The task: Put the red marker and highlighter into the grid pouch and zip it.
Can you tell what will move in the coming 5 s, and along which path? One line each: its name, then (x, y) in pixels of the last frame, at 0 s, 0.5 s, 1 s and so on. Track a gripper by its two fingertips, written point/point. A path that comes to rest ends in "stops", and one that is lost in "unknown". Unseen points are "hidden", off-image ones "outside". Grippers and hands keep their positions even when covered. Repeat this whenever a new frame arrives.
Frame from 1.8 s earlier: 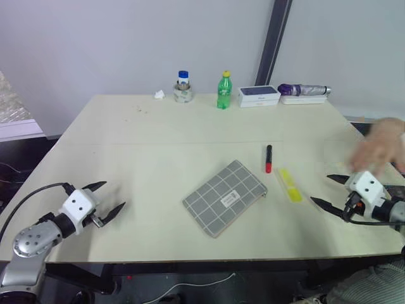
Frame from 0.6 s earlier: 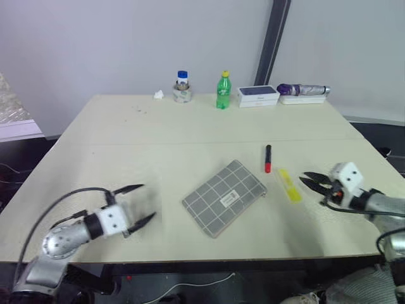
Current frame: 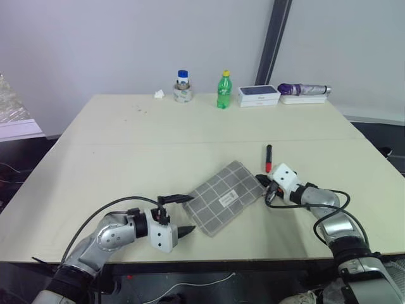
gray grid pouch: (223, 198) (226, 196) (226, 196) (226, 196) (226, 195) (222, 192) (214, 190) (208, 188) stops
left gripper: (194, 198)/(196, 226) (206, 195)/(206, 224) (204, 197)/(204, 226) (208, 198)/(207, 226) (215, 199)/(213, 217) (216, 202)/(213, 206) (208, 202)/(205, 206) (202, 202)/(199, 205) stops
right gripper: (255, 176)/(257, 174) (255, 175)/(257, 174) (254, 171)/(256, 169) (252, 176)/(253, 174) (250, 181)/(252, 179) (251, 183)/(255, 178) (253, 190)/(263, 178) (251, 198)/(265, 181) (243, 187)/(250, 179) (240, 185)/(244, 181) (236, 186)/(242, 179)

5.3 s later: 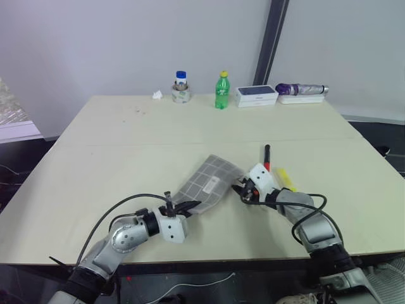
gray grid pouch: (207, 184) (205, 183) (203, 180) (200, 181) (200, 185) (205, 186) (213, 185) (221, 185) (219, 186) (216, 185) (198, 179)
left gripper: (202, 201)/(199, 205) (198, 197)/(196, 200) (194, 190)/(192, 194) (191, 189)/(190, 194) (191, 192)/(190, 196) (197, 195)/(195, 199) (205, 196)/(203, 200) (211, 194)/(209, 198) (210, 197)/(208, 200) (208, 195)/(206, 199) (192, 189)/(191, 193)
right gripper: (231, 186)/(239, 175) (226, 187)/(238, 175) (222, 183)/(237, 172) (230, 185)/(240, 179) (237, 191)/(241, 188) (224, 211)/(226, 208) (215, 219)/(215, 216) (213, 217)/(213, 213) (213, 223)/(214, 214) (217, 234)/(216, 213) (236, 207)/(244, 181)

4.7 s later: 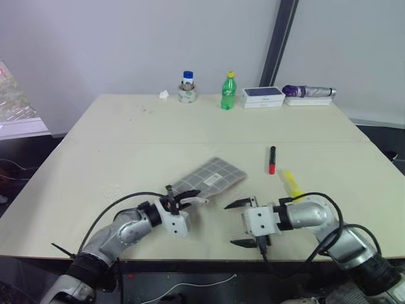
gray grid pouch: (208, 181) (192, 177) (191, 175) (192, 172) (195, 163) (199, 164) (204, 167) (210, 176) (213, 183) (213, 185) (209, 183)
yellow highlighter: (289, 185) hidden (292, 186) (296, 181) (267, 175) (244, 173) (242, 173) (234, 182) (229, 188) hidden hidden
left gripper: (201, 191)/(199, 194) (187, 188)/(185, 193) (185, 186)/(185, 191) (187, 183)/(186, 188) (183, 177)/(184, 181) (184, 178)/(186, 182) (188, 181)/(190, 185) (193, 190)/(194, 194) (196, 195)/(197, 200) (195, 195)/(196, 200) (188, 194)/(189, 198)
right gripper: (230, 241)/(223, 208) (240, 184)/(257, 163) (267, 182)/(279, 171) (287, 182)/(294, 176) (262, 181)/(269, 174) (242, 180)/(249, 170) (240, 181)/(247, 171) (231, 187)/(235, 177) (219, 193)/(220, 182) (213, 198)/(216, 179) (224, 185)/(235, 159)

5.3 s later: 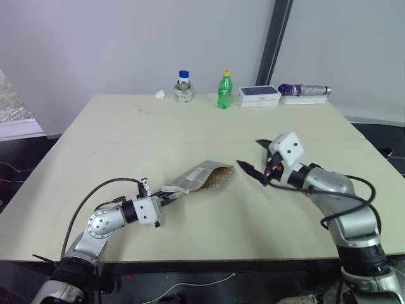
gray grid pouch: (199, 178) (200, 179) (203, 180) (204, 179) (204, 179) (205, 185) (204, 189) (201, 191) (199, 184) (197, 175) (201, 175)
red and black marker: (268, 159) (268, 159) (262, 158) (248, 163) (246, 186) (226, 193) hidden hidden hidden hidden hidden
left gripper: (180, 191)/(181, 196) (183, 194)/(185, 198) (187, 195)/(188, 199) (188, 193)/(189, 198) (188, 193)/(189, 197) (187, 199)/(188, 204) (186, 202)/(187, 207) (185, 202)/(187, 207) (182, 197)/(183, 201) (192, 188)/(191, 192) (195, 186)/(194, 190)
right gripper: (236, 160)/(256, 141) (252, 162)/(268, 153) (255, 166)/(265, 160) (255, 175)/(260, 169) (254, 197)/(257, 188) (229, 198)/(230, 191) (211, 202)/(213, 187) (204, 206)/(209, 177) (232, 198)/(237, 168) (196, 190)/(209, 169) (184, 195)/(192, 184)

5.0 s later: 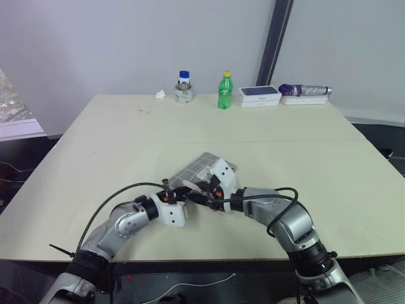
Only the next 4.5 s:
left gripper: (195, 186)/(194, 190) (196, 187)/(195, 190) (197, 188)/(196, 192) (197, 188)/(196, 192) (197, 188)/(196, 192) (198, 188)/(196, 192) (198, 188)/(196, 191) (197, 188)/(195, 192) (184, 188)/(183, 194) (136, 182)/(150, 197)
right gripper: (184, 195)/(192, 184) (186, 193)/(192, 186) (185, 194)/(198, 179) (187, 185)/(196, 175) (190, 187)/(198, 176) (191, 190)/(197, 180) (194, 188)/(197, 182) (204, 178)/(206, 175) (246, 149)/(251, 146) (260, 168)/(272, 157)

